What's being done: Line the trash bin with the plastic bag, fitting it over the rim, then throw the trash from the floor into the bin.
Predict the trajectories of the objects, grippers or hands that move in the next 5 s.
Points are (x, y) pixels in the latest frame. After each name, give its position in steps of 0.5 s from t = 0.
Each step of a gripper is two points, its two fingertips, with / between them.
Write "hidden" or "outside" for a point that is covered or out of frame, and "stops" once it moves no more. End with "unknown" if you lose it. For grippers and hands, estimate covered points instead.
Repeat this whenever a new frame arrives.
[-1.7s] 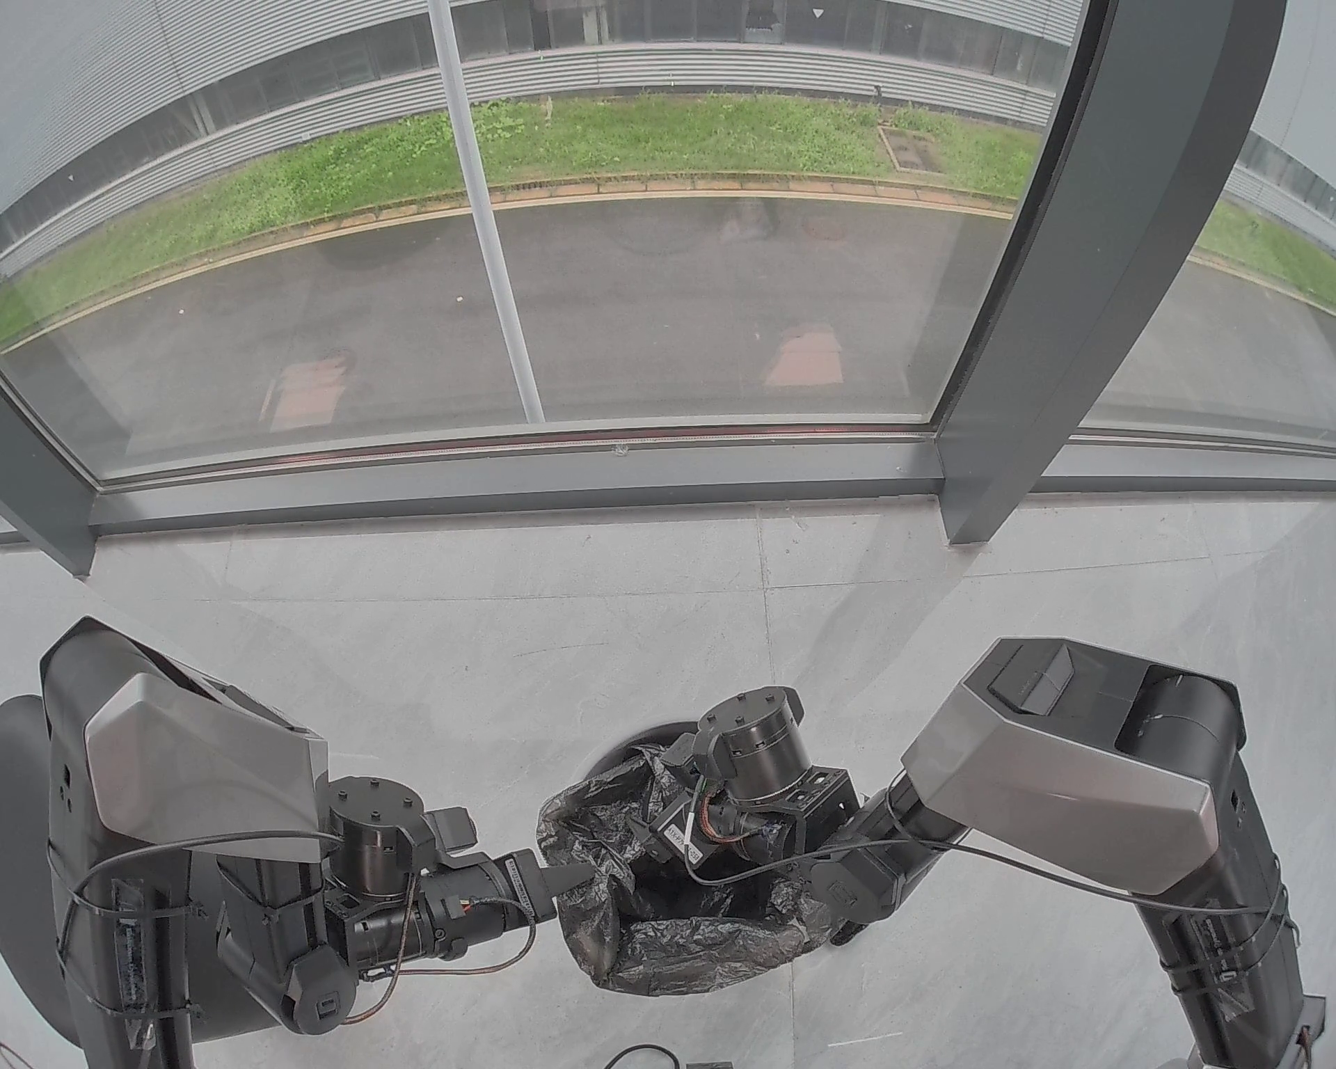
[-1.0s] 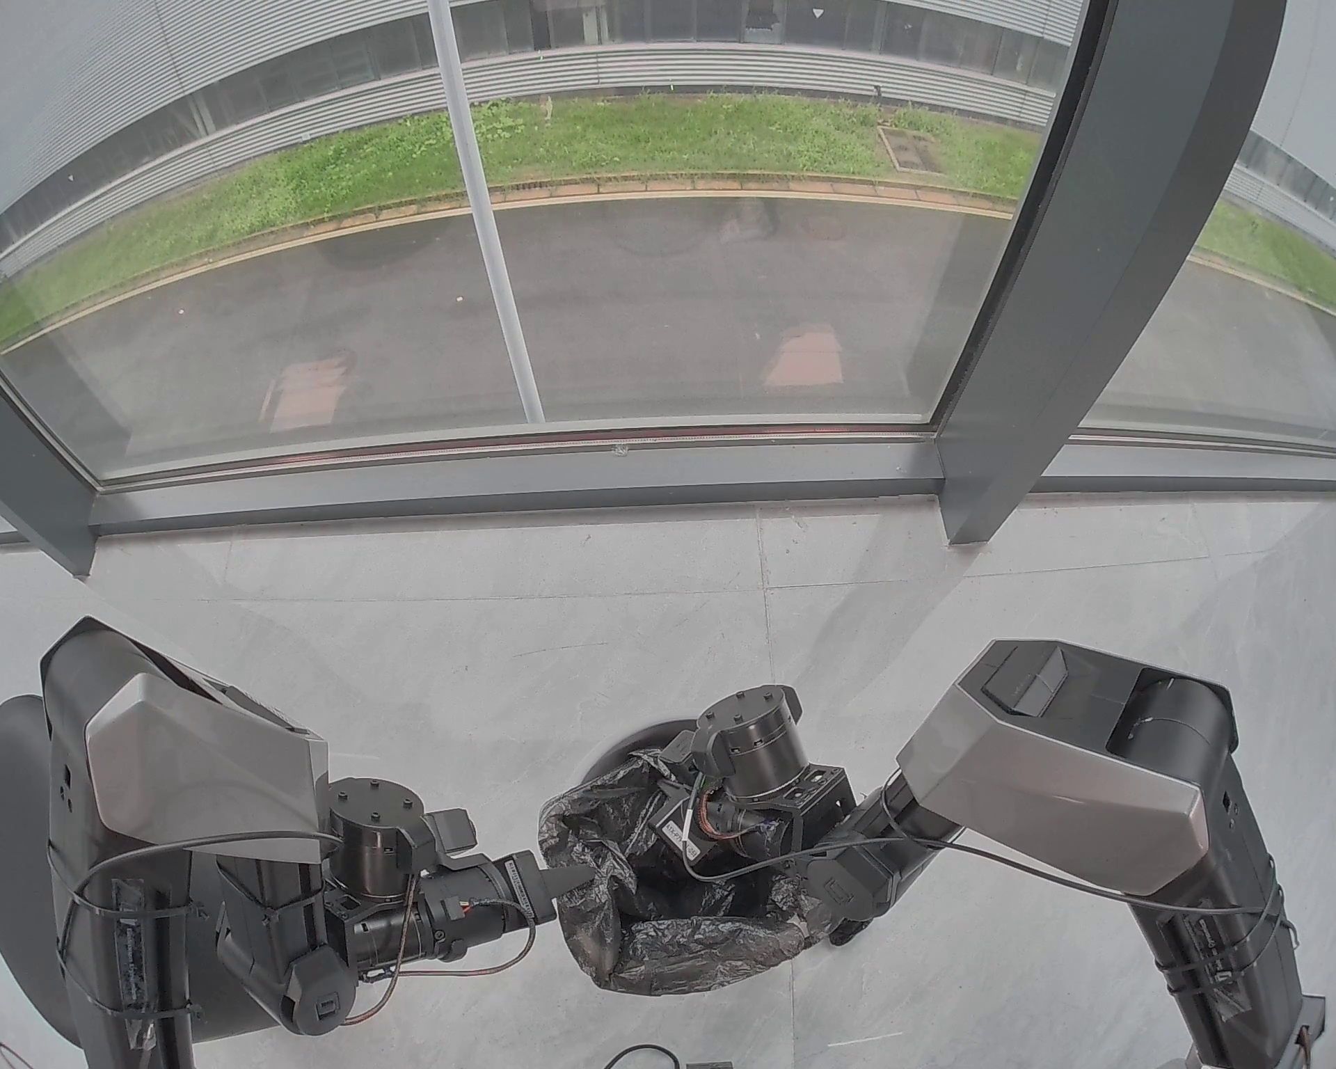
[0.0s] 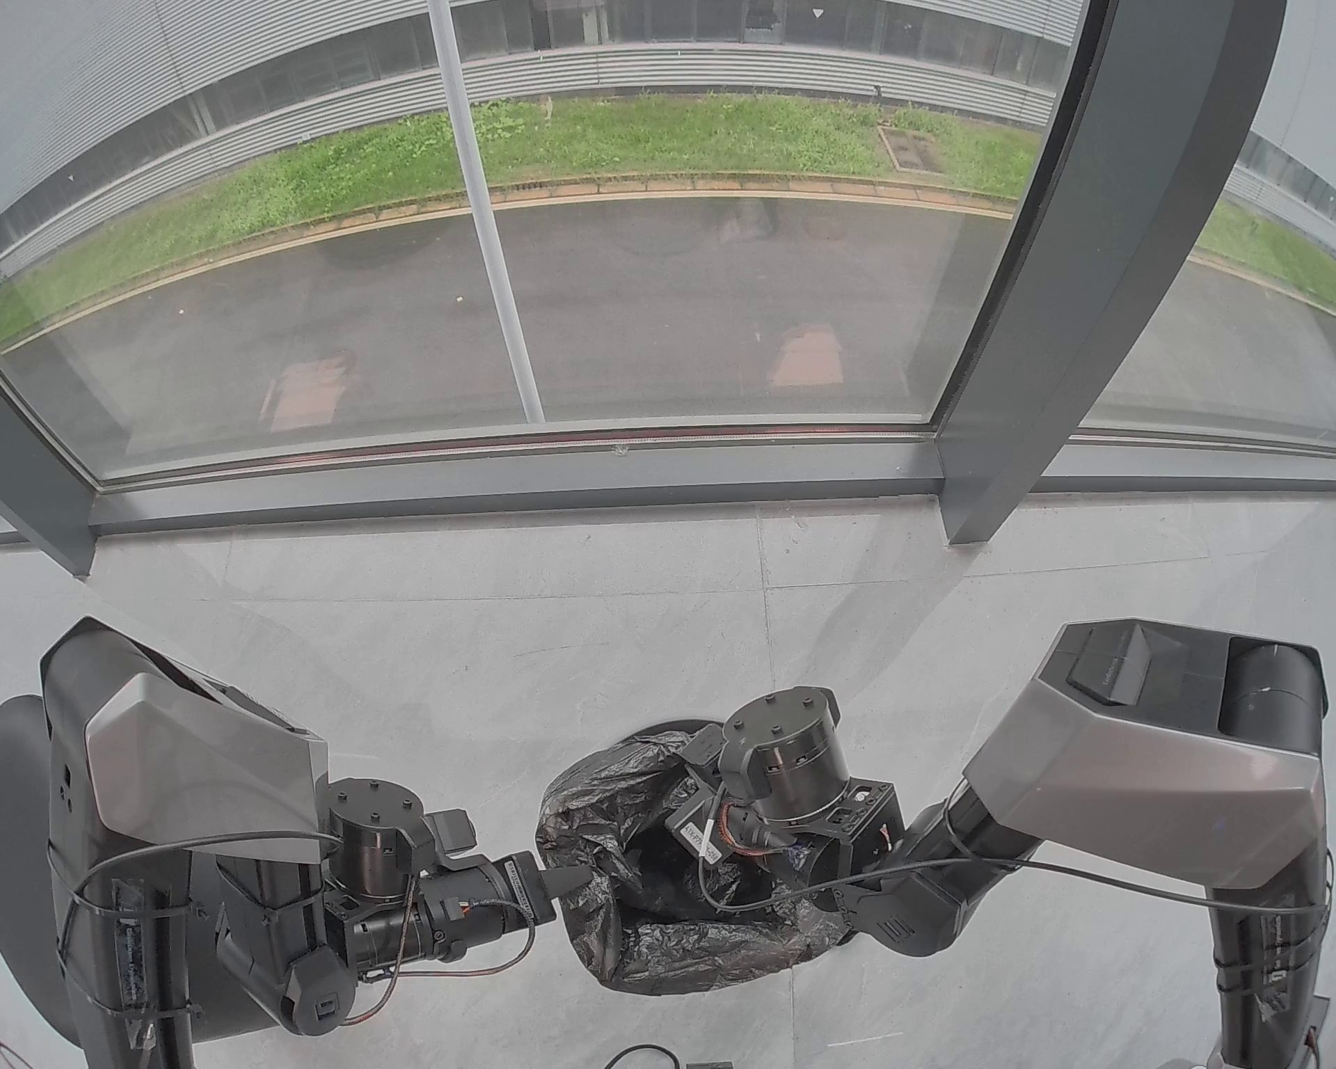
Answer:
black plastic bin bag: (691, 860) (698, 855) (704, 851) (704, 841) (699, 829) stops
robot's left gripper: (586, 881)/(589, 879) (586, 880)/(589, 879) (587, 877)/(590, 876) (585, 871)/(588, 869) (583, 802)/(586, 800) (576, 807)/(579, 806) (572, 815)/(575, 814) (570, 811)/(573, 810) (565, 816)/(578, 812) (537, 819)/(604, 801) (499, 811)/(578, 805)
robot's right gripper: (693, 762)/(697, 758) (708, 745)/(712, 742) (722, 732)/(726, 729) (730, 712)/(734, 709) (712, 695)/(716, 692) (715, 695)/(719, 692) (716, 694)/(720, 691) (715, 686)/(719, 684) stops

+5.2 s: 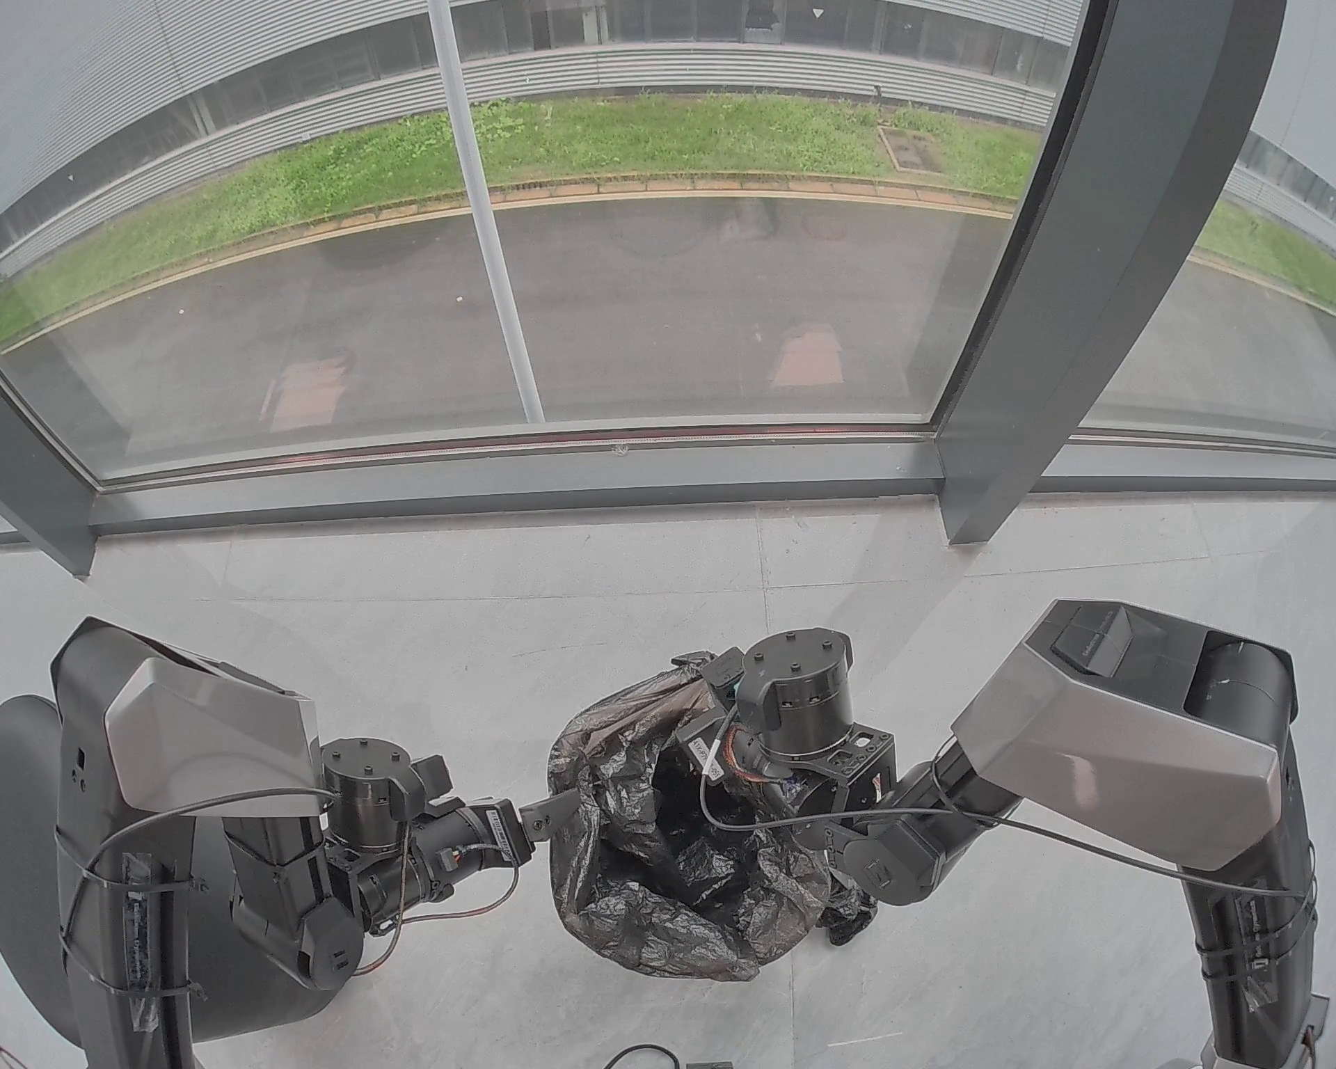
robot's left gripper: (496, 809)/(575, 802) (479, 800)/(559, 789) (463, 797)/(542, 787) (459, 809)/(539, 801) (476, 816)/(555, 809) (491, 820)/(570, 815) stops
robot's right gripper: (714, 677)/(718, 675) (712, 676)/(716, 674) (709, 680)/(713, 677) (708, 680)/(713, 677) (709, 683)/(713, 680) (709, 686)/(713, 684) (688, 703)/(757, 655) (724, 721)/(820, 654) (815, 784)/(912, 717) (765, 808)/(867, 739) (762, 830)/(858, 765)

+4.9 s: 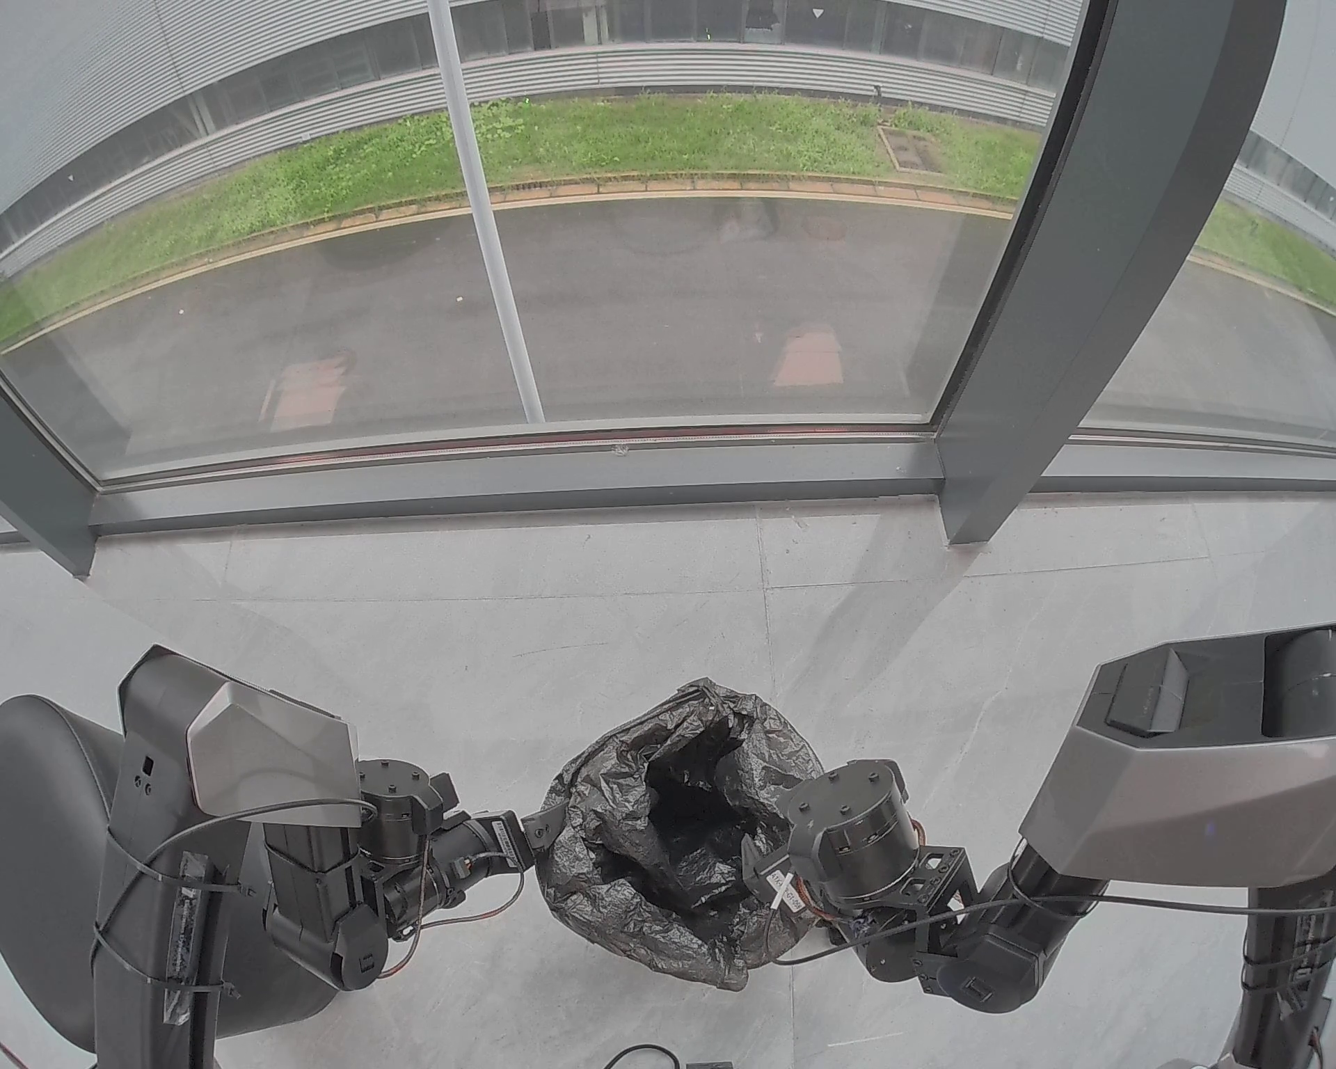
robot's left gripper: (492, 822)/(569, 812) (492, 823)/(568, 813) (492, 823)/(568, 813) (492, 823)/(568, 814) (492, 824)/(569, 815) (492, 825)/(568, 815) (492, 826)/(568, 816) (492, 828)/(570, 820) (490, 810)/(573, 803) (487, 797)/(588, 818) (511, 772)/(619, 813)
robot's right gripper: (753, 836)/(850, 768) (790, 825)/(885, 764) (844, 813)/(942, 760) (859, 826)/(956, 774) (856, 834)/(951, 781) (825, 828)/(925, 770) (778, 785)/(880, 727) (781, 773)/(877, 723) (779, 762)/(875, 717) (769, 752)/(868, 714) (765, 746)/(865, 708)

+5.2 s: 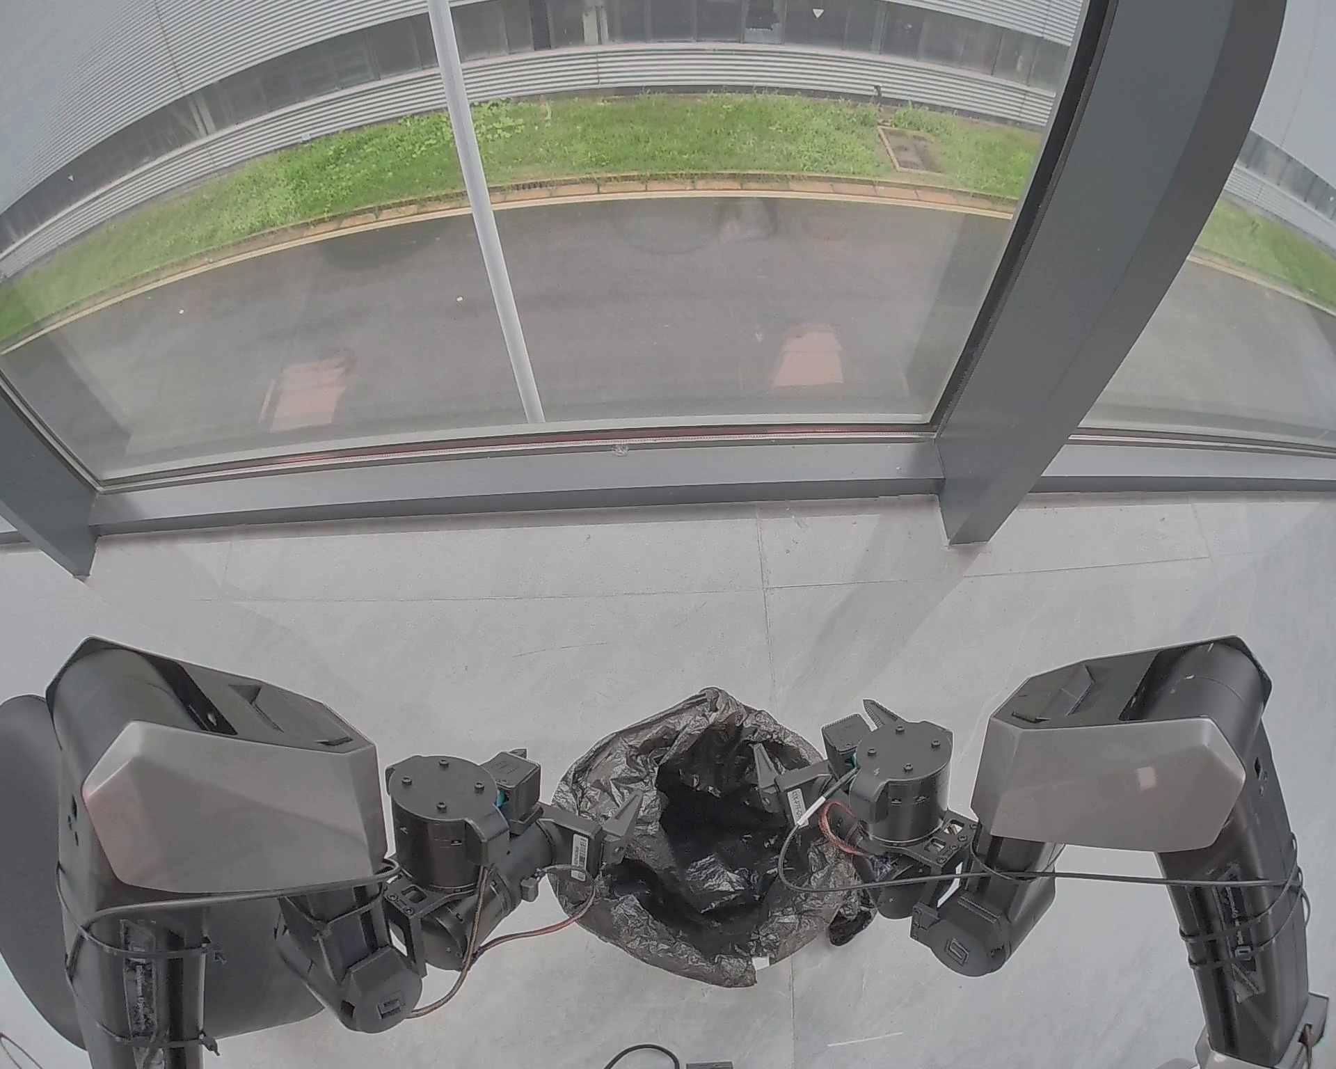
robot's left gripper: (529, 763)/(635, 802) (540, 774)/(641, 809) (526, 757)/(624, 791) (529, 760)/(627, 797) (529, 753)/(639, 788) (466, 706)/(583, 728) (336, 645)/(440, 641) (244, 677)/(345, 676) (109, 767)/(192, 781) (57, 865)/(128, 882) (32, 905)/(114, 924)
robot's right gripper: (764, 745)/(864, 707) (764, 744)/(865, 706) (763, 742)/(863, 705) (762, 744)/(863, 706) (754, 749)/(856, 709) (742, 760)/(844, 715) (732, 764)/(836, 715) (837, 682)/(938, 648) (842, 705)/(932, 670) (780, 643)/(870, 615) (760, 650)/(851, 620)

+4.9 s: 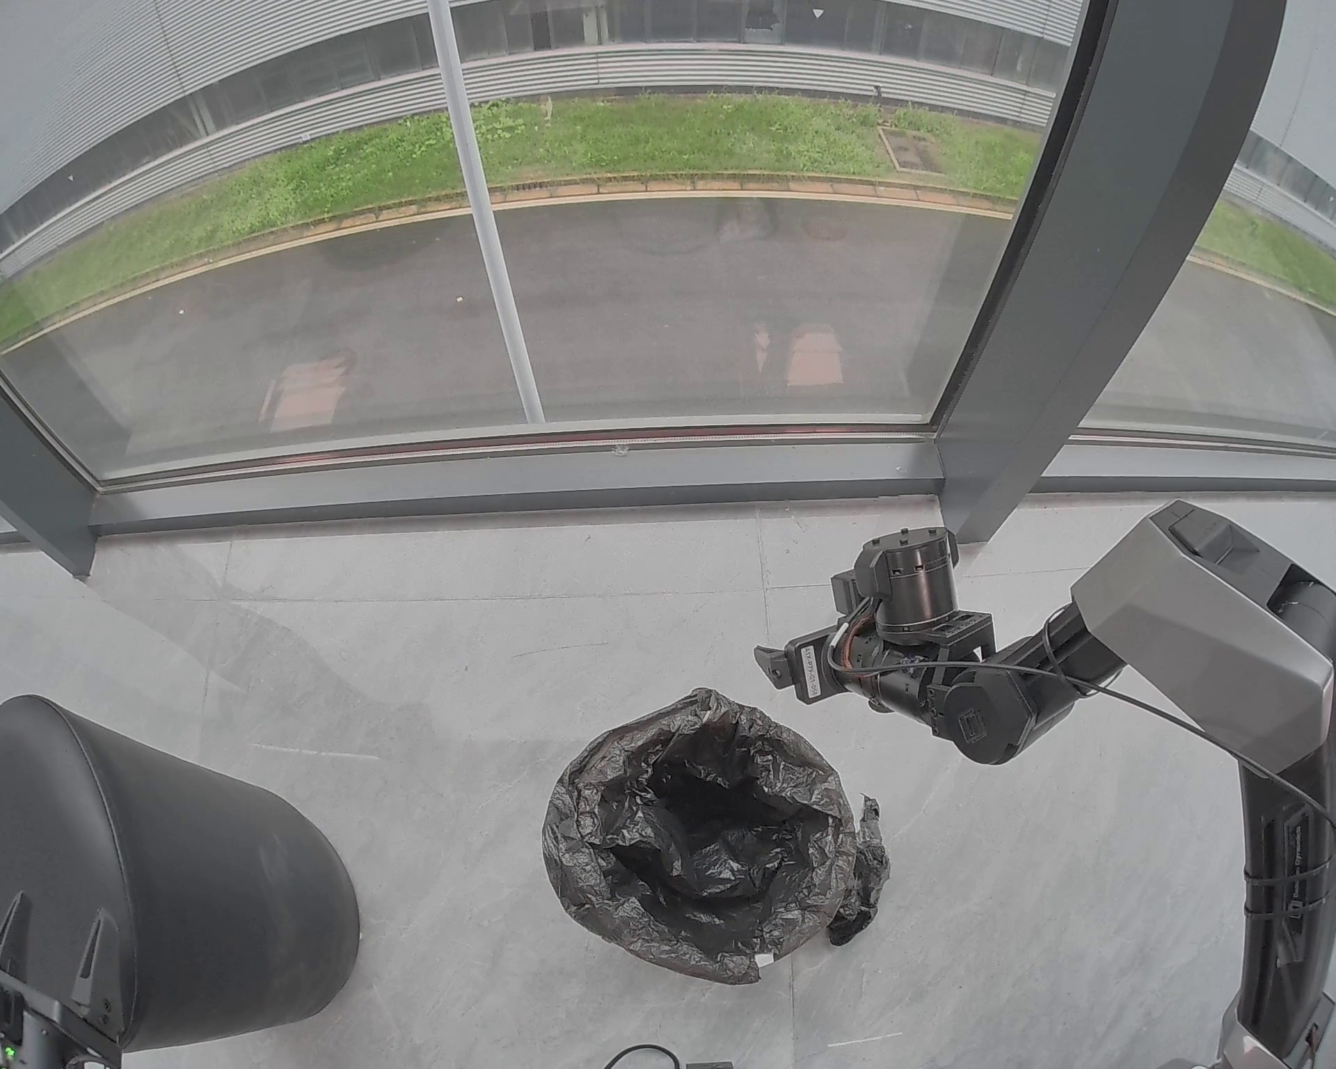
robot's left gripper: (34, 899)/(111, 916) (36, 904)/(122, 931) (39, 907)/(120, 929) (68, 913)/(163, 962) stops
robot's right gripper: (763, 651)/(853, 621) (754, 662)/(845, 629) (764, 680)/(852, 645) (779, 698)/(863, 661) (779, 701)/(858, 665) (765, 706)/(841, 673) (768, 730)/(842, 697) (796, 840)/(866, 804) (800, 850)/(873, 820) (818, 844)/(874, 823) (846, 827)/(852, 825)

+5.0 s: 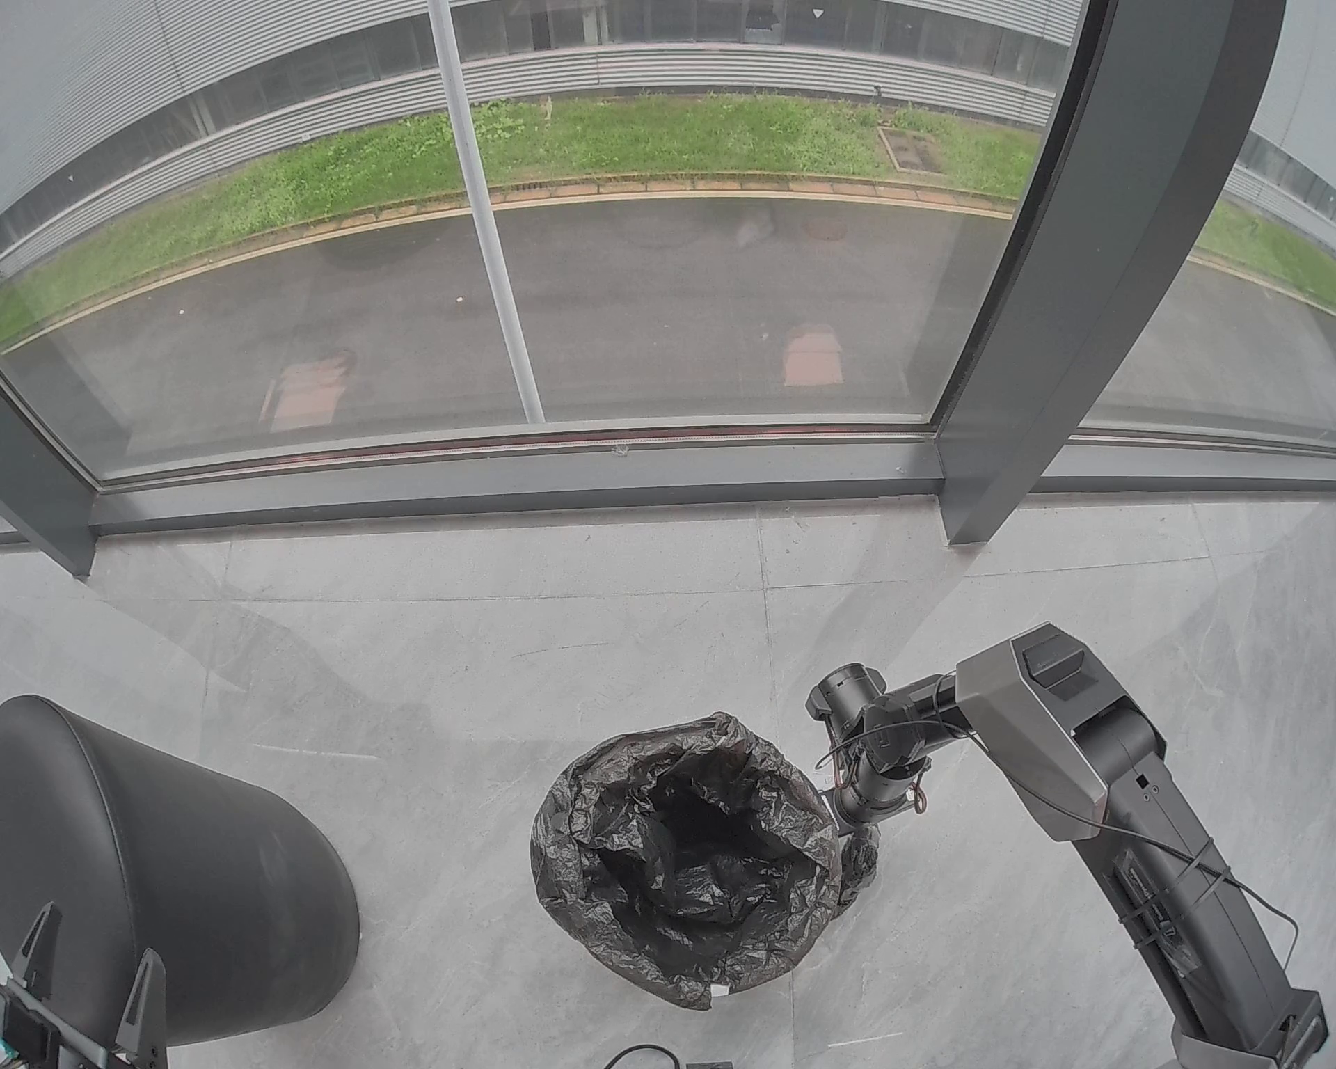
crumpled black plastic trash: (850, 864) (904, 812) (927, 764) (848, 803) (769, 842) (708, 884) (710, 924) (733, 918) stops
robot's right gripper: (846, 827)/(852, 825) (912, 758)/(918, 755) (928, 699)/(934, 695) (766, 650)/(773, 642) (679, 725)/(685, 716) (668, 809)/(672, 800) (672, 855)/(675, 847) (699, 849)/(703, 841) (683, 871)/(715, 803) (672, 877)/(721, 781) (672, 890)/(719, 799)

